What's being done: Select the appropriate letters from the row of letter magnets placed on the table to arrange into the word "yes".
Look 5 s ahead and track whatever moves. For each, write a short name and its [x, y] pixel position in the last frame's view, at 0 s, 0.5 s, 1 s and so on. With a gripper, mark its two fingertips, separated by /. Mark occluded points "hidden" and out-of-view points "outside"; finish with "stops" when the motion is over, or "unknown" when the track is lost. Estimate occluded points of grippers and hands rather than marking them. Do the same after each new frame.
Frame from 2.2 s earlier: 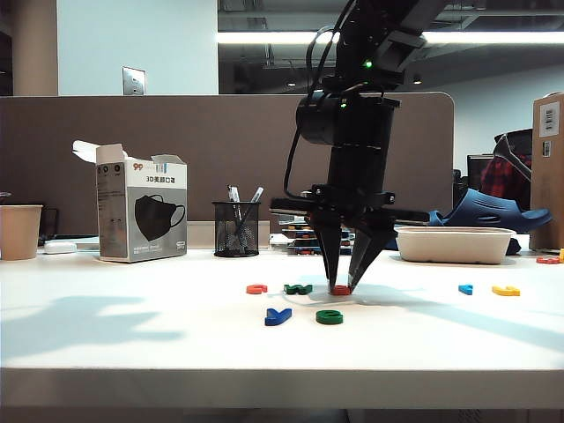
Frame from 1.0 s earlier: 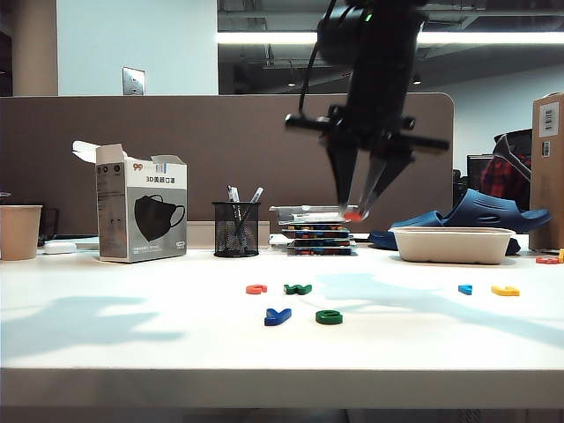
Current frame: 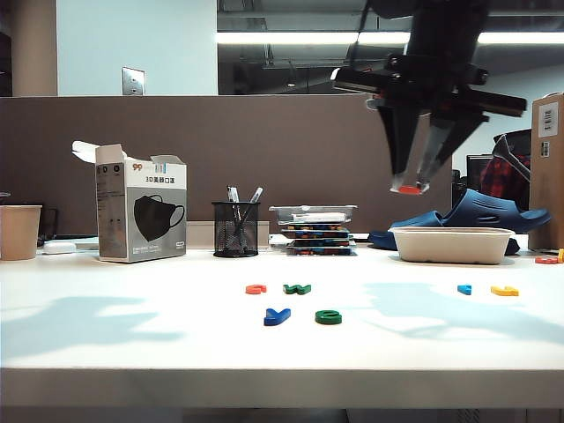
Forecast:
red letter s magnet: [410, 190] [412, 235] [400, 277] [389, 298] [381, 313] [378, 316] [373, 316] stops
robot's right gripper: [399, 187]/[417, 190] [384, 235]/[403, 238] [387, 274]/[407, 277] [378, 307]/[397, 310] [369, 307]/[388, 311] [366, 313]/[385, 317] [363, 314]/[383, 318] [364, 315]/[385, 320] [351, 312]/[390, 321] [352, 312]/[389, 321] [360, 310]/[397, 319]

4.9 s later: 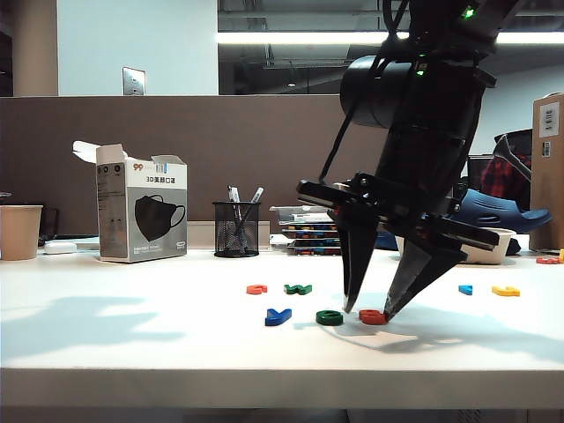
robot's right gripper: [355, 311]/[392, 320] [363, 309]/[400, 318] [337, 259]/[370, 268] [346, 189]/[358, 192] [392, 105]/[393, 105] [510, 7]/[511, 7] outside outside outside outside outside

